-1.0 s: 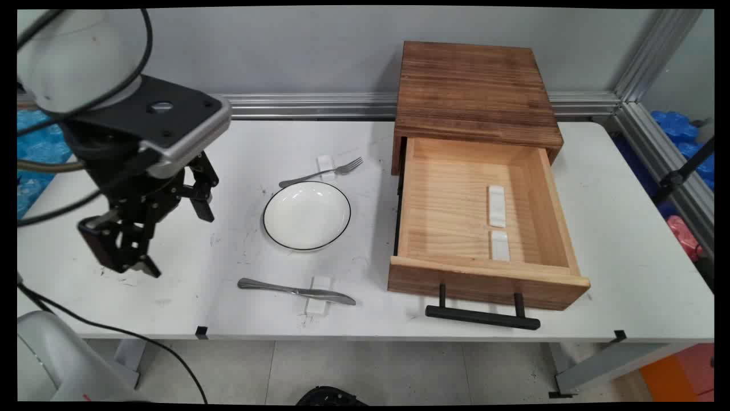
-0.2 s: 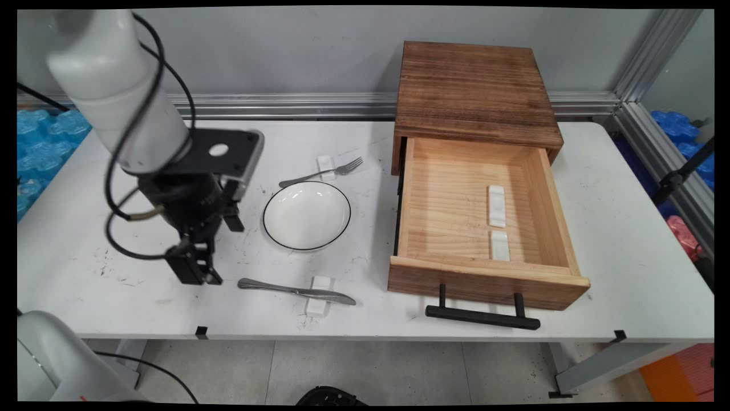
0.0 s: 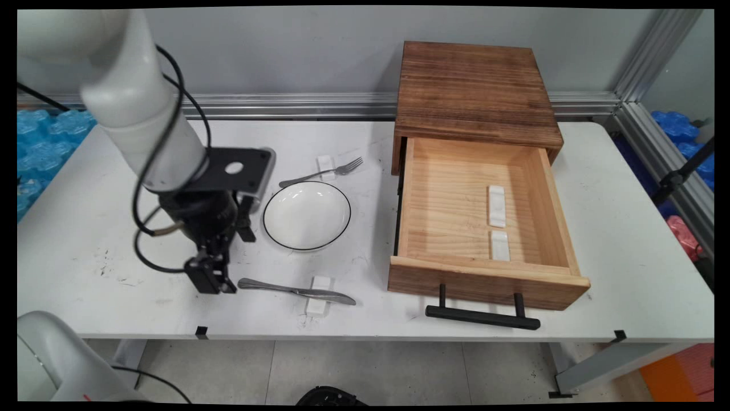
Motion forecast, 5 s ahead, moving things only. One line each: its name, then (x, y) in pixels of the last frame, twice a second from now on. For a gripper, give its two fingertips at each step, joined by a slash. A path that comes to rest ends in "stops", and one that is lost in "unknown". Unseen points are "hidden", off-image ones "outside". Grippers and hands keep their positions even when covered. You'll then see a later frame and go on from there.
silver table knife: (297, 291) (297, 291) (297, 291) (297, 291) (297, 291) (297, 291) (296, 291) (291, 290) (282, 282) (276, 250) (345, 217)
robot gripper: (232, 290)/(251, 240) (263, 303)/(278, 255) (278, 307)/(291, 260) (279, 307)/(293, 261) (278, 310)/(293, 263) (280, 309)/(292, 270) (282, 302)/(288, 280) (277, 291)/(280, 284) (268, 284)/(270, 276) (262, 252)/(265, 244) (330, 221)/(331, 213)

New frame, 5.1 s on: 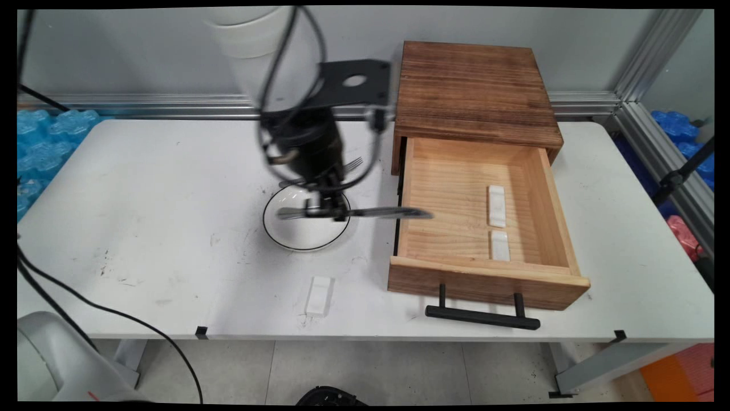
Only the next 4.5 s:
silver table knife: (355, 212) (428, 209) (472, 211) (493, 220) (494, 233) (492, 240) (490, 242) (488, 240) stops
robot gripper: (340, 217)/(341, 209) (407, 214)/(407, 205) (455, 216)/(455, 207) (483, 226)/(482, 217) (486, 239)/(485, 230) (483, 246)/(482, 237) (482, 248)/(480, 238) (481, 246)/(479, 237) stops

